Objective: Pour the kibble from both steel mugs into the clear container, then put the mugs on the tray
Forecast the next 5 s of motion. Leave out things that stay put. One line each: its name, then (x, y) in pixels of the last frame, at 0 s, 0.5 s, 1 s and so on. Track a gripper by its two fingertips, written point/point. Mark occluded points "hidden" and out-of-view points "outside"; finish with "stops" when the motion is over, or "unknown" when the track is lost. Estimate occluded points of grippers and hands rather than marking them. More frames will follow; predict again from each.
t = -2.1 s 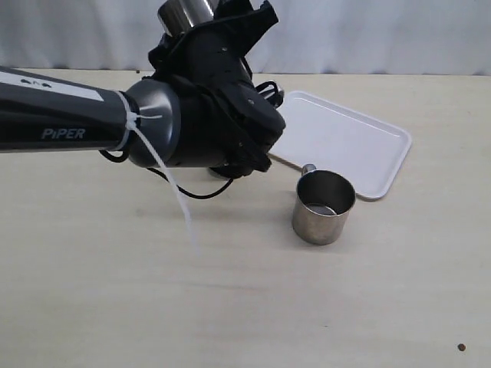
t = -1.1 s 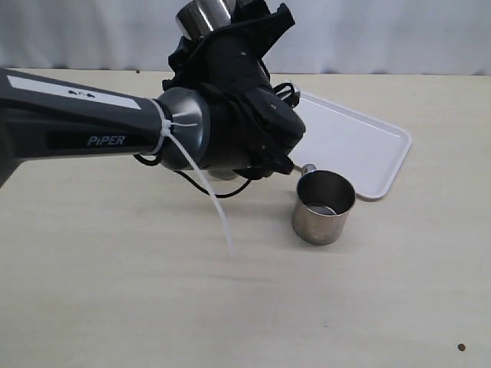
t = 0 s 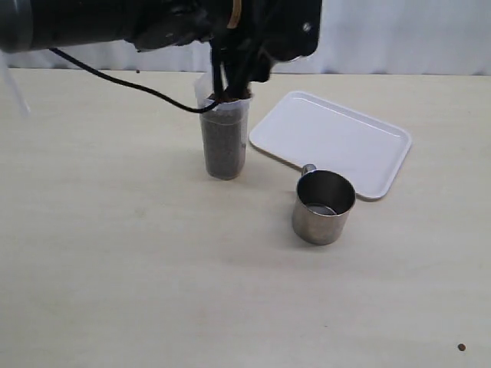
steel mug: hidden (343, 33) (343, 68) (331, 96) (322, 105) (316, 109) (314, 115) stops
robot's left gripper: outside/(266, 52) (333, 8)/(364, 34) (331, 62)/(359, 81) (317, 89)/(345, 105) (307, 103)/(334, 117) (305, 102)/(333, 116) (300, 100)/(332, 115) (304, 89)/(338, 105) (329, 49)/(367, 69) (267, 13)/(267, 13) (6, 138)/(6, 138)

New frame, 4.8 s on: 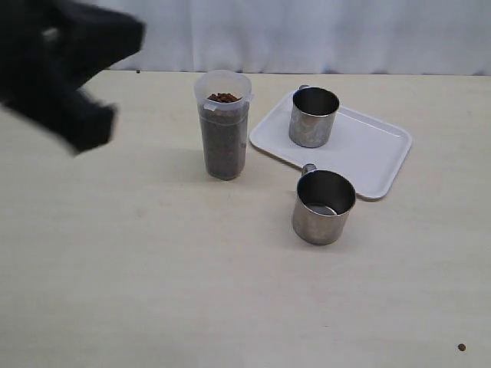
robot's left gripper: (119, 48)/(119, 48) outside outside outside outside outside stops
robot's right gripper: outside outside outside outside outside outside outside outside (362, 242)/(404, 211) (305, 214)/(344, 191) (302, 208)/(341, 188)

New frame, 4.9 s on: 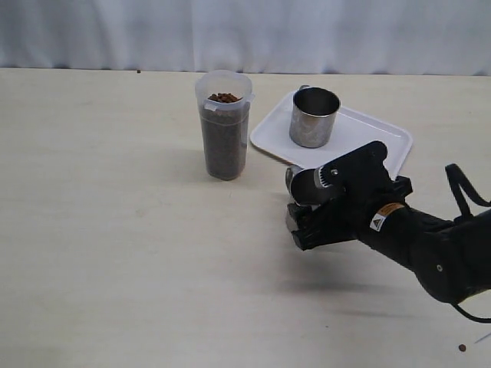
steel mug: (315, 203) (341, 176) (367, 148) (377, 135) (364, 144) (353, 150) stops
robot's right gripper: (302, 210)/(341, 189) (297, 211)/(335, 191) (317, 173)/(355, 157) (341, 146)/(374, 136) (340, 154)/(378, 142) (441, 187)/(447, 186) outside outside outside outside outside

